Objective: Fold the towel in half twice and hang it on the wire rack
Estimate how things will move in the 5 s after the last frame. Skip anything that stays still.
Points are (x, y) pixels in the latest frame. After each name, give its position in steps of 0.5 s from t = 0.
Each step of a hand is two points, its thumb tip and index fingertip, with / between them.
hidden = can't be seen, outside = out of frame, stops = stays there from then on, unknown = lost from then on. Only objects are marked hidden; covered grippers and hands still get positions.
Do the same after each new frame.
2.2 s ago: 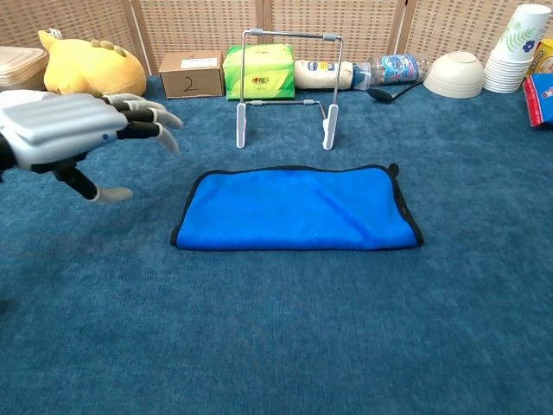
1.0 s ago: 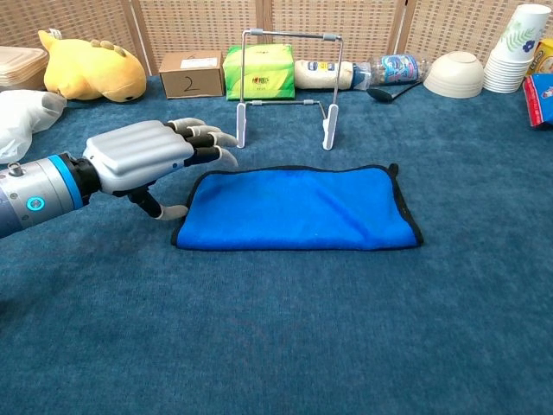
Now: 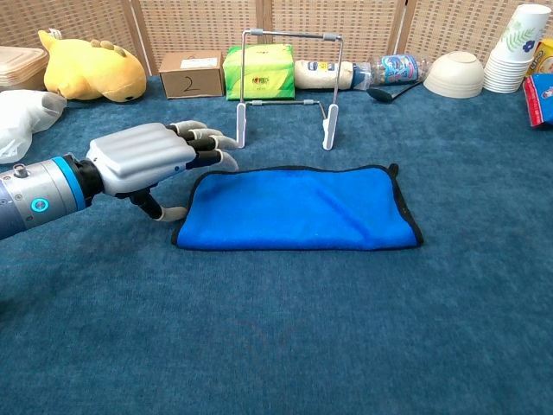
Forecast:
blue towel with black trim: (296, 209) (297, 209) (299, 209) (303, 209) (304, 209) (304, 209) (306, 207) (301, 201) (261, 141) (234, 86) (248, 46)
silver five-fingered robot hand: (188, 212)/(238, 170) (199, 207)/(249, 162) (210, 204)/(258, 159) (224, 205)/(263, 168) (225, 206)/(249, 184) (225, 202)/(237, 193) (232, 191)/(239, 188) (224, 168)/(236, 161) (199, 57)/(220, 38) outside outside

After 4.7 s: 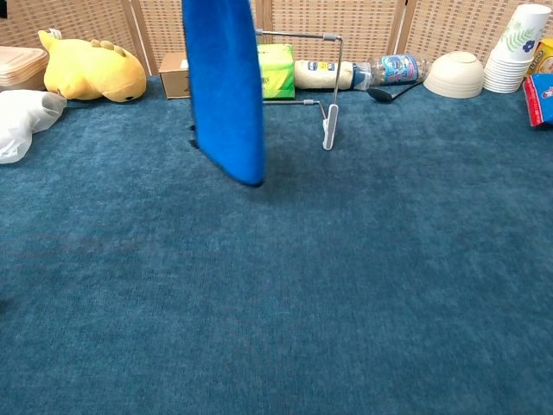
blue towel with black trim: (225, 67) (259, 35) (272, 40) (290, 41) (295, 44) (288, 53) (288, 78) stops
silver five-fingered robot hand: outside outside outside outside outside outside outside (264, 22)/(272, 0) (138, 67)/(124, 6) (39, 107)/(22, 31) outside

